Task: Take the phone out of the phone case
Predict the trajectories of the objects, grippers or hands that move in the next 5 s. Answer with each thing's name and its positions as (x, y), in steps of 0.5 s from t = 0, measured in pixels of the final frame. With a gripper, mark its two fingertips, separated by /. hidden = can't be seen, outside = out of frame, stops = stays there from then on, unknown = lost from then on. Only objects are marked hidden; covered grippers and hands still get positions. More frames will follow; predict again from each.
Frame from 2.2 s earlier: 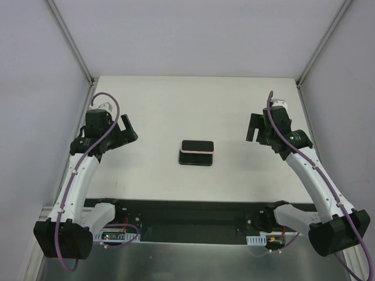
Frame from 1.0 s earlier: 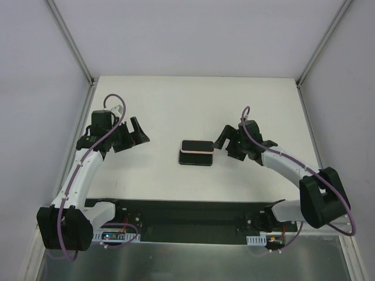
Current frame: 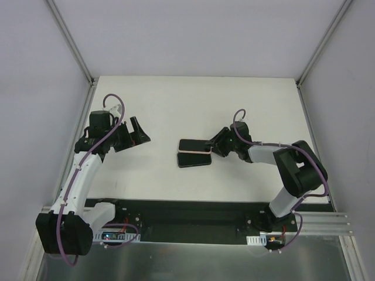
phone in pink case: (195, 146) (195, 146) (196, 146) (203, 146) (211, 145) (205, 137) (204, 137) (204, 137) (202, 134) stops
robot's left gripper: (133, 143)/(150, 138) (142, 142)/(159, 138) (170, 142)/(187, 138) (193, 148)/(209, 144) (182, 136)/(195, 127) (169, 139)/(182, 129) (159, 138)/(171, 127) (156, 140)/(168, 129) (154, 138)/(167, 128) stops
robot's right gripper: (206, 143)/(210, 148) (206, 140)/(216, 149) (201, 150)/(217, 153) (213, 158)/(231, 162) (211, 149)/(227, 158) (187, 135)/(202, 141) (216, 146)/(230, 136) (213, 146)/(222, 130) (205, 141)/(212, 126) (201, 140)/(209, 126) (191, 114)/(204, 107)

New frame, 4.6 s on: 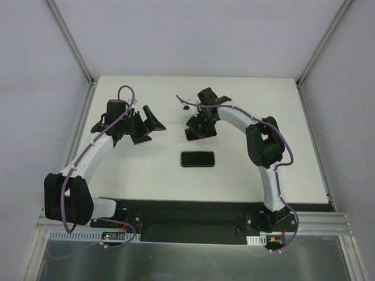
robot's left gripper: (152, 137)/(165, 127) (152, 138)/(165, 128) (152, 138)/(165, 128) (152, 139)/(165, 129) (153, 139)/(166, 129) (153, 139)/(166, 129) (153, 141)/(166, 131) (153, 141)/(166, 131) (153, 141)/(166, 131) (155, 141)/(167, 131) (165, 140)/(179, 131)
robot's right gripper: (200, 137)/(209, 125) (191, 116)/(205, 110) (195, 124)/(209, 123) (196, 142)/(211, 137) (196, 147)/(210, 137) (198, 146)/(209, 138) (200, 139)/(214, 138) (197, 139)/(214, 136) (198, 140)/(212, 135) (200, 142)/(213, 138) (194, 140)/(207, 136)

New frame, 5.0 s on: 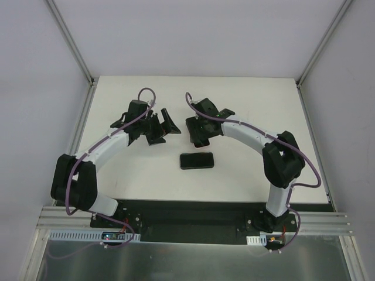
phone in pink case: (199, 132) (198, 132) (196, 137) (196, 138) (195, 137) (192, 137) (192, 135) (191, 133) (191, 132) stops
robot's left gripper: (166, 140)/(180, 131) (176, 137)/(185, 124) (184, 132)/(191, 122) (189, 128)/(190, 127) (189, 127)/(190, 126) (187, 126)/(187, 125) (188, 123)/(188, 122) (187, 120)/(187, 120) (187, 120)/(187, 119) (186, 119)/(187, 118) (186, 117)/(186, 116)
robot's right gripper: (193, 140)/(206, 136) (193, 140)/(207, 136) (190, 144)/(204, 140) (190, 145)/(203, 140) (188, 144)/(206, 138) (211, 134)/(230, 132) (201, 141)/(220, 138) (202, 140)/(219, 138) (203, 138)/(220, 137) (203, 137)/(219, 136) (202, 135)/(214, 134)

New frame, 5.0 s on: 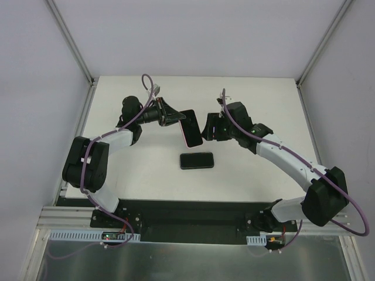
robot's left gripper: (185, 117)/(186, 116) (185, 115)/(185, 114) (185, 115)/(185, 114) (186, 115)/(186, 114) (186, 113)/(186, 112) (187, 116)/(185, 109) (191, 125)/(191, 120) (191, 123)/(191, 122) stops
robot's right gripper: (202, 134)/(213, 133) (203, 132)/(207, 132) (204, 131)/(205, 131) (196, 134)/(209, 134) (194, 135)/(196, 135) (195, 136)/(196, 136) (194, 133)/(194, 133) (193, 130)/(196, 134) (207, 125)/(222, 126) (203, 135)/(220, 134) (200, 133)/(217, 131)

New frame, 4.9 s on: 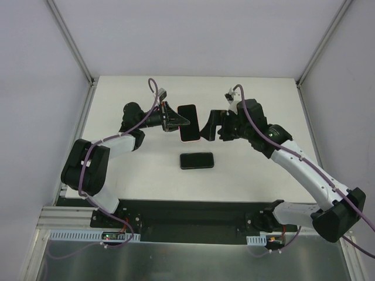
phone in pink case: (189, 123) (188, 123) (188, 123) (188, 122) (188, 122) (188, 125) (187, 127) (184, 127) (182, 123) (177, 118) (176, 118)
robot's left gripper: (189, 123)/(189, 122) (189, 122)/(189, 121) (188, 121)/(188, 120) (187, 119)/(187, 118) (188, 121)/(188, 120) (188, 123)/(188, 121) (188, 125)/(188, 124) (184, 124)/(184, 123) (182, 122)/(182, 120) (180, 112)/(180, 111) (182, 113)/(182, 111)
robot's right gripper: (201, 133)/(218, 132) (202, 130)/(219, 129) (201, 127)/(216, 126) (199, 119)/(209, 119) (200, 121)/(201, 121) (200, 129)/(203, 129) (198, 133)/(201, 132) (192, 135)/(194, 135) (187, 131)/(187, 131) (182, 125)/(182, 125) (182, 126)/(182, 126)

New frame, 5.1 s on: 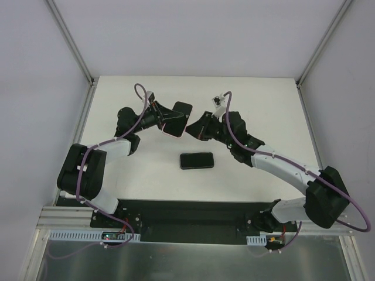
phone in pink case: (177, 119) (181, 126) (183, 125) (183, 123) (182, 120) (181, 119) (179, 118) (179, 118) (176, 116) (172, 112) (169, 111)
robot's left gripper: (184, 115)/(183, 114) (187, 123)/(187, 122) (189, 123)/(189, 122) (188, 118)/(188, 118) (187, 115)/(187, 115) (187, 115)/(187, 114) (185, 114)/(185, 113) (184, 114)/(184, 113) (182, 112)/(182, 112) (177, 108)/(177, 107) (174, 106)/(174, 105)
robot's right gripper: (183, 129)/(184, 129) (187, 139)/(196, 138) (199, 142)/(210, 141) (190, 144)/(200, 143) (186, 142)/(196, 141) (188, 134)/(198, 134) (187, 133)/(197, 133) (186, 132)/(196, 132) (185, 130)/(194, 131) (181, 125)/(190, 126) (177, 122)/(184, 123)

